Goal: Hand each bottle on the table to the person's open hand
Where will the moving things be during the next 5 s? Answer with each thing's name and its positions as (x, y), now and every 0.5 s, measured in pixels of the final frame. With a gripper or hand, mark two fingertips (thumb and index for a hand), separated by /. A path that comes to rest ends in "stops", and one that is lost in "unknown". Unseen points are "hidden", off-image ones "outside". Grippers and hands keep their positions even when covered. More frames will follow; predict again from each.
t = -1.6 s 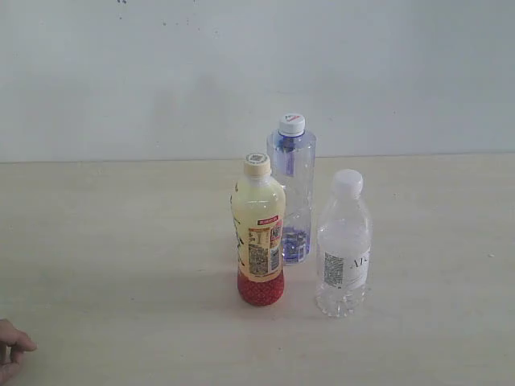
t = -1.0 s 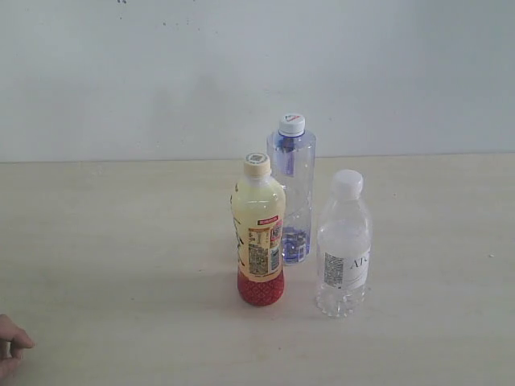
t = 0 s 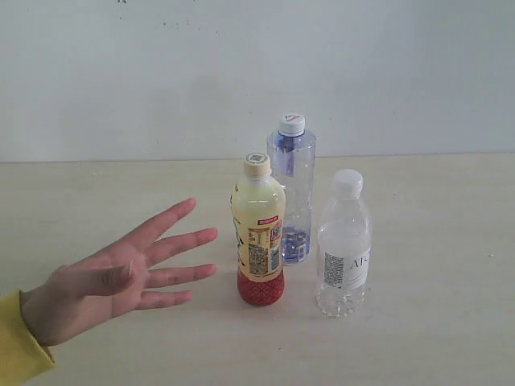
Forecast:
clear bottle with white label: (344, 244) (344, 244) (344, 244) (344, 244) (347, 244) (350, 244) (337, 242) (262, 235) (172, 235) (49, 201) hidden
person's hand: (129, 272)/(194, 202) (120, 245)/(195, 204) (111, 217)/(197, 206) (106, 197)/(199, 209) (114, 202)/(203, 211) (123, 208)/(207, 212) (136, 225)/(211, 213) (166, 289)/(211, 208) (205, 286)/(208, 213) (81, 235)/(83, 200) outside
robot's right gripper: outside (512, 168)/outside (353, 189)/(423, 158) (339, 204)/(406, 170) (323, 194)/(387, 162) (331, 188)/(366, 173) (345, 171)/(376, 159) (250, 169)/(286, 149) (133, 159)/(174, 138) (101, 153)/(178, 120) (231, 134)/(288, 112)

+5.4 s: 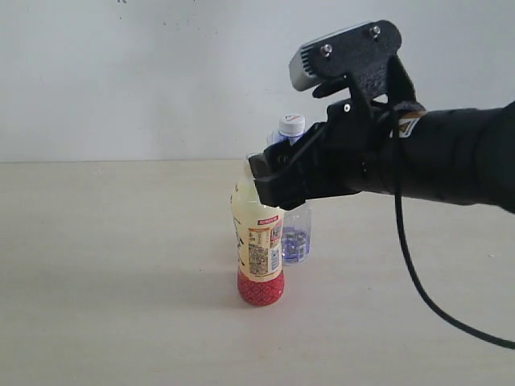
yellow and red tea bottle: (258, 231) (258, 231) (258, 231) (258, 231) (263, 228) (214, 222) (166, 224) hidden hidden hidden hidden
person's hand: outside outside (201, 322)/(192, 210) (216, 298)/(200, 207) (211, 297)/(190, 199) (213, 298)/(176, 203) (202, 281)/(167, 210) outside outside outside (178, 261)/(169, 189)
robot's right gripper: (256, 167)/(315, 138) (236, 172)/(293, 142) (237, 174)/(287, 149) (235, 175)/(285, 155) (244, 162)/(271, 151) (208, 130)/(239, 118) (98, 123)/(139, 108) (77, 142)/(160, 110) (258, 55)/(329, 37) (258, 110)/(319, 95) (262, 125)/(320, 110)

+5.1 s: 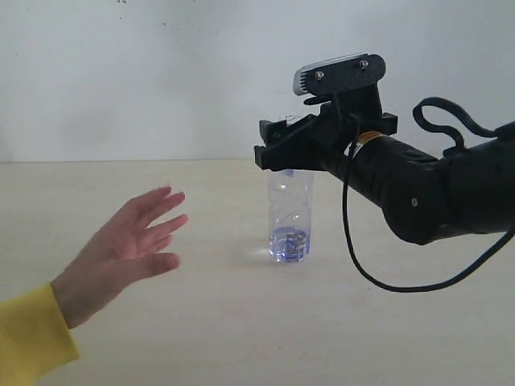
tall blue-tinted bottle: (291, 190) (290, 188) (286, 159) (169, 191) (147, 206) hidden hidden hidden hidden hidden hidden
person's hand: (178, 261)/(169, 189) (220, 280)/(191, 189) (214, 278)/(188, 184) (202, 238)/(178, 172) (183, 240)/(163, 191) outside outside outside outside outside outside
robot's right gripper: (265, 128)/(322, 113) (278, 130)/(310, 121) (279, 93)/(308, 86) (136, 103)/(176, 92) (141, 51)/(229, 34) outside stops

